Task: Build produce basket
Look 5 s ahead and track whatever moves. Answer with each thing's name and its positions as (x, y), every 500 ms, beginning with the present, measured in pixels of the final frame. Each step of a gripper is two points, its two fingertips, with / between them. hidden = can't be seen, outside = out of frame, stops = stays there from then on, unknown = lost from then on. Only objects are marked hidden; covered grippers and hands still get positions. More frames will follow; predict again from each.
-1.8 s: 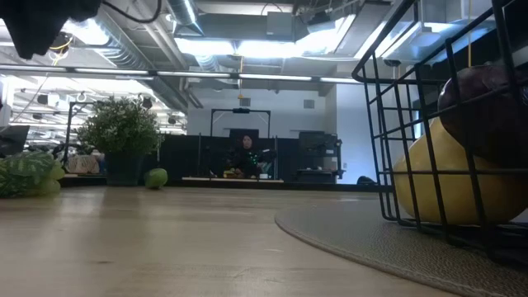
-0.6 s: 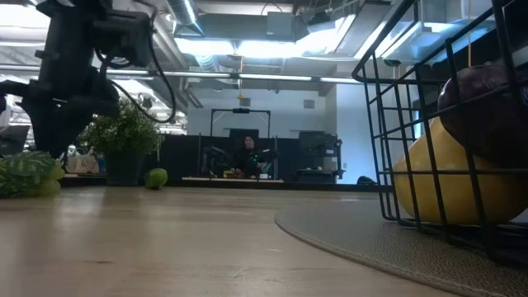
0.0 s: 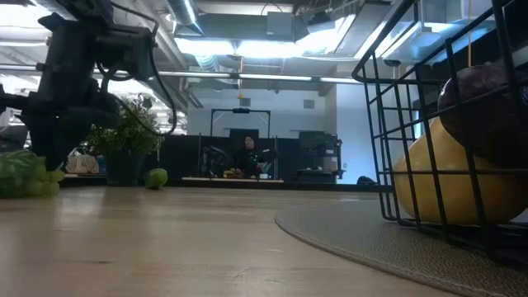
green grape bunch: (23, 174) (34, 173) (129, 116) (179, 49) (176, 27) (180, 22) (181, 16) (178, 15) (174, 12) (189, 26) (227, 37)
robot's left gripper: (61, 173)/(70, 176) (74, 176)/(74, 176) (161, 111)/(161, 111) (204, 36)/(204, 36) (197, 19)/(197, 19) (196, 13)/(196, 13) (201, 8)/(201, 8) (201, 7)/(201, 7) (201, 7)/(201, 7) (203, 14)/(201, 5) (197, 8)/outside
robot's right gripper: outside outside outside outside outside (225, 18)/(227, 23) (216, 23)/(219, 27) (217, 26)/(218, 29) (216, 32)/(216, 32) (215, 31)/(215, 31) (227, 11)/(227, 11)

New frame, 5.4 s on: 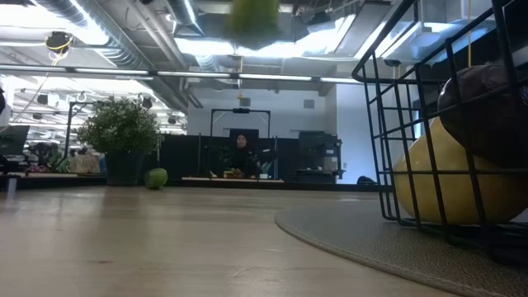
green grape bunch: (254, 12) (334, 2) (364, 12) (398, 45) (442, 44) (455, 44) (437, 48) (439, 55) (444, 63) (449, 71) (450, 73)
dark purple round fruit: (488, 115) (488, 115) (488, 115) (488, 115) (488, 116) (489, 117) (490, 117) (491, 118) (495, 120) (502, 123) (503, 124)
robot's left gripper: (184, 1)/outside outside outside outside outside outside outside (166, 5)/outside stops
robot's right gripper: outside outside outside outside outside outside (381, 7)/(381, 7) (407, 2)/(407, 2) (470, 31)/(470, 31) (485, 43)/(484, 46) (515, 18)/(496, 49)

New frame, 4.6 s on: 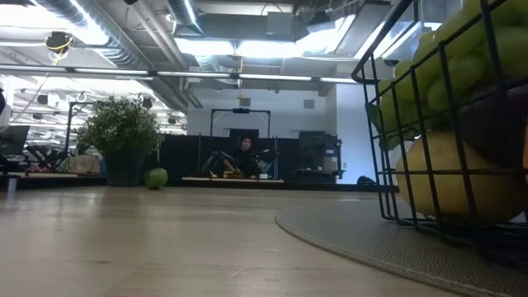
robot's left gripper: (165, 7)/outside (165, 7)/outside (157, 34)/(158, 27) (148, 82)/(153, 80) (155, 115)/(159, 114) (153, 128)/(160, 127) (173, 128)/(180, 127) (175, 129)/(183, 127) (176, 128)/(186, 127) (169, 141)/(192, 140) (169, 142)/(191, 141)
robot's right gripper: (495, 40)/(491, 47) outside/(494, 26) outside outside (318, 27)/(326, 31) (331, 66)/(337, 68) (330, 81)/(337, 84) (318, 79)/(326, 82) (314, 77)/(321, 81) (314, 78)/(321, 81) (304, 66)/(308, 72)

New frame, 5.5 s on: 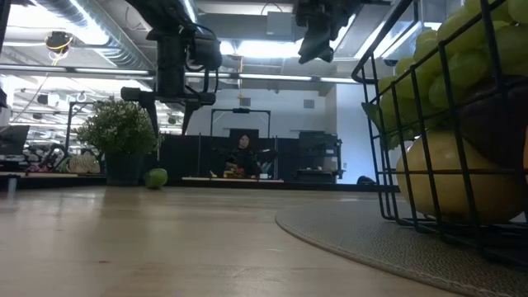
green cucumber: (156, 178) (156, 178) (156, 178) (156, 178) (156, 178) (156, 178) (153, 180) (153, 180) (168, 180) (182, 175) (194, 145)
robot's left gripper: (168, 142)/(190, 141) (168, 142)/(189, 141) (156, 159)/(178, 159) (156, 169)/(177, 168) (158, 174)/(179, 172) (156, 183)/(175, 181) (159, 187)/(171, 186) (159, 187)/(170, 187) (160, 189)/(169, 189) (162, 187)/(169, 189) (169, 161)/(173, 161)

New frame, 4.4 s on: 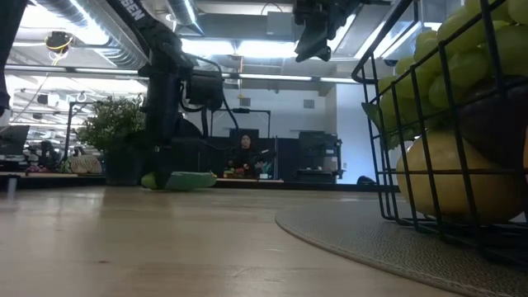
green cucumber: (179, 181) (191, 151) (199, 127) (205, 109) (220, 86) (233, 67) (232, 69) (230, 71) stops
robot's left gripper: (160, 188)/(168, 190) (169, 166)/(173, 167) (174, 140)/(176, 139) (177, 135)/(179, 135) (198, 112)/(199, 111) (209, 96)/(211, 95) (209, 96)/(211, 95) (209, 96)/(211, 95) (209, 96)/(211, 95) (207, 97)/(208, 97) (191, 105)/(191, 103)
robot's right gripper: (296, 57)/(297, 63) (296, 57)/(297, 63) (288, 52)/(290, 59) (296, 24)/(293, 35) (287, 38)/(284, 44) (269, 45)/(267, 49) (268, 50)/(266, 54) (265, 58)/(263, 62) (264, 63)/(263, 64) stops

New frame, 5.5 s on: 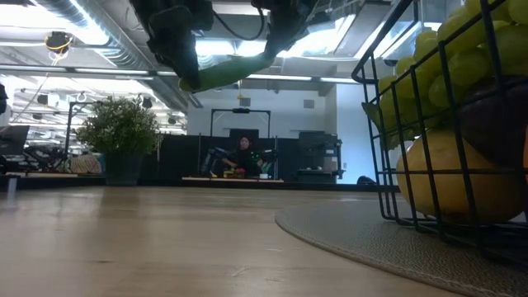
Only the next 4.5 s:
robot's left gripper: (189, 106)/(190, 105) (204, 99)/(206, 98) (206, 99)/(207, 97) (206, 99)/(207, 97) (203, 100)/(204, 99) stops

